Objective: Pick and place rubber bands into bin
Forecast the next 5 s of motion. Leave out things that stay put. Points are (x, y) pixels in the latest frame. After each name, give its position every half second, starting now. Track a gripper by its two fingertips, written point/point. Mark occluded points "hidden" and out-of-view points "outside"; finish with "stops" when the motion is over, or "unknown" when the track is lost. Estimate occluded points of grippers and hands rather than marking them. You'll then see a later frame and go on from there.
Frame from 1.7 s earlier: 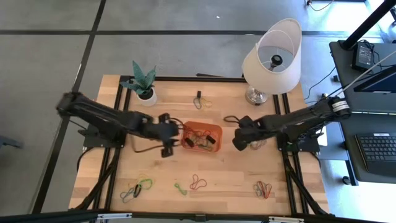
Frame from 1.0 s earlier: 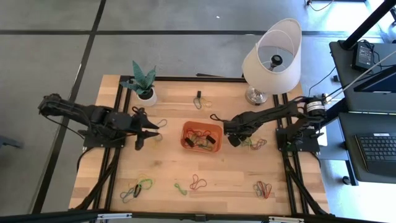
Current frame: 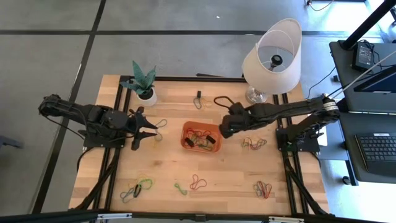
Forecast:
robot's left gripper: (158, 129)/(157, 134) (157, 130)/(156, 136) (157, 131)/(156, 136) (157, 131)/(156, 136) (156, 133)/(156, 138) (156, 133)/(156, 139) (157, 133)/(156, 139) (156, 136)/(155, 141) (157, 132)/(156, 137) (158, 120)/(159, 124) (164, 117)/(165, 118)
robot's right gripper: (233, 123)/(233, 123) (207, 126)/(207, 126) (211, 135)/(212, 135) (212, 137)/(214, 135) (211, 137)/(215, 134) (216, 129)/(219, 126) (238, 135)/(241, 134) (254, 139)/(256, 138) (264, 145)/(266, 143) (262, 142)/(264, 140) (261, 140)/(263, 139)

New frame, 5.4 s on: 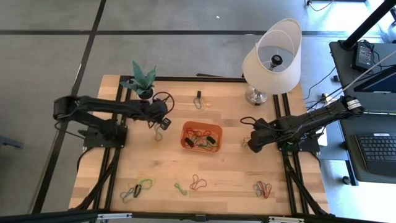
gray rubber band: (160, 129) (160, 130) (162, 129) (172, 124) (182, 118) (197, 133) (196, 139) stops
robot's left gripper: (162, 116)/(163, 116) (159, 120)/(162, 123) (161, 124)/(161, 124) (166, 119)/(166, 119) (183, 115)/(183, 115) (196, 124)/(197, 124) (197, 133)/(197, 134) (194, 127)/(196, 131) (170, 122)/(170, 122) (157, 133)/(157, 133) (156, 137)/(156, 137)
robot's right gripper: (258, 140)/(260, 139) (257, 139)/(259, 138) (255, 138)/(257, 136) (253, 138)/(255, 136) (253, 137)/(255, 136) (252, 137)/(254, 135) (249, 136)/(251, 135) (248, 136)/(250, 135) (243, 140)/(243, 140) (252, 172)/(252, 172) (255, 194)/(258, 193)

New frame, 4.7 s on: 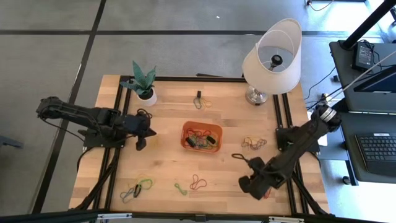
robot's right gripper: (255, 184)/(256, 184) (254, 194)/(258, 192) (256, 192)/(258, 191) (257, 193)/(257, 193) (264, 186)/(264, 186) (264, 185)/(264, 185) (254, 177)/(254, 177) (240, 165)/(240, 165) (216, 137)/(216, 137) (205, 132)/(205, 132) (203, 142)/(203, 142)

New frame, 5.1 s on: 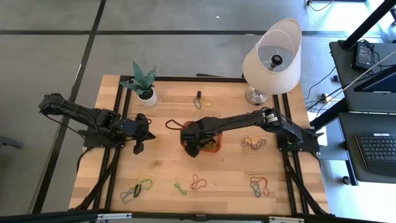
black rubber band: (199, 95) (199, 95) (199, 95) (199, 95) (199, 95) (199, 95) hidden hidden hidden hidden (206, 101)
robot's left gripper: (155, 138)/(155, 138) (157, 132)/(157, 132) (166, 129)/(166, 129) (180, 118)/(180, 118) (193, 94)/(193, 94) (203, 87)/(205, 89) (196, 92)/(200, 95) (197, 95)/(200, 97) (195, 95)/(195, 95) (197, 87)/(197, 87) (203, 95)/(203, 95)
robot's right gripper: (201, 142)/(201, 142) (200, 139)/(202, 136) (218, 135)/(219, 132) (241, 143)/(241, 141) (242, 143)/(243, 142) (241, 141)/(242, 139) stops

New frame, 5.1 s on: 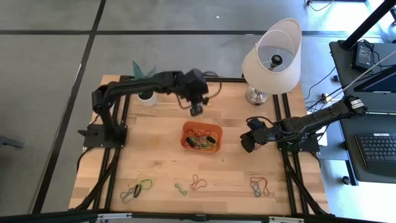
black rubber band: (206, 101) hidden hidden hidden hidden (194, 134) stops
robot's left gripper: (204, 102)/(204, 102) (199, 131)/(199, 131) (199, 135)/(199, 135) (198, 135)/(199, 140) (194, 128)/(196, 131) (182, 135)/(182, 135) (166, 139)/(166, 139) (159, 145)/(159, 145) (156, 151)/(155, 151) stops
robot's right gripper: (240, 138)/(241, 136) (240, 138)/(242, 136) (240, 138)/(241, 136) (240, 138)/(241, 136) (240, 138)/(241, 136) (238, 138)/(238, 137) (218, 157)/(218, 157) (194, 183)/(194, 180) (194, 193)/(195, 184) (196, 190)/(197, 183) (196, 184)/(196, 184)

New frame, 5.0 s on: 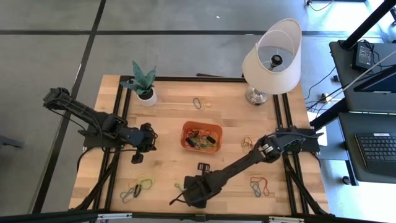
robot's left gripper: (156, 150)/(156, 150) (156, 150)/(156, 150) (156, 150)/(156, 150) (156, 149)/(156, 149) (157, 149)/(157, 149) (158, 146)/(158, 146) (160, 150)/(160, 150) (154, 162)/(154, 162) (145, 171)/(145, 171) (138, 178)/(142, 180) (138, 183)/(141, 185)
robot's right gripper: (196, 184)/(196, 184) (200, 159)/(200, 159) (200, 140)/(200, 140) (203, 141)/(204, 139) (199, 141)/(203, 136) (204, 137)/(208, 132) (224, 159)/(227, 155) (243, 164)/(244, 161) stops

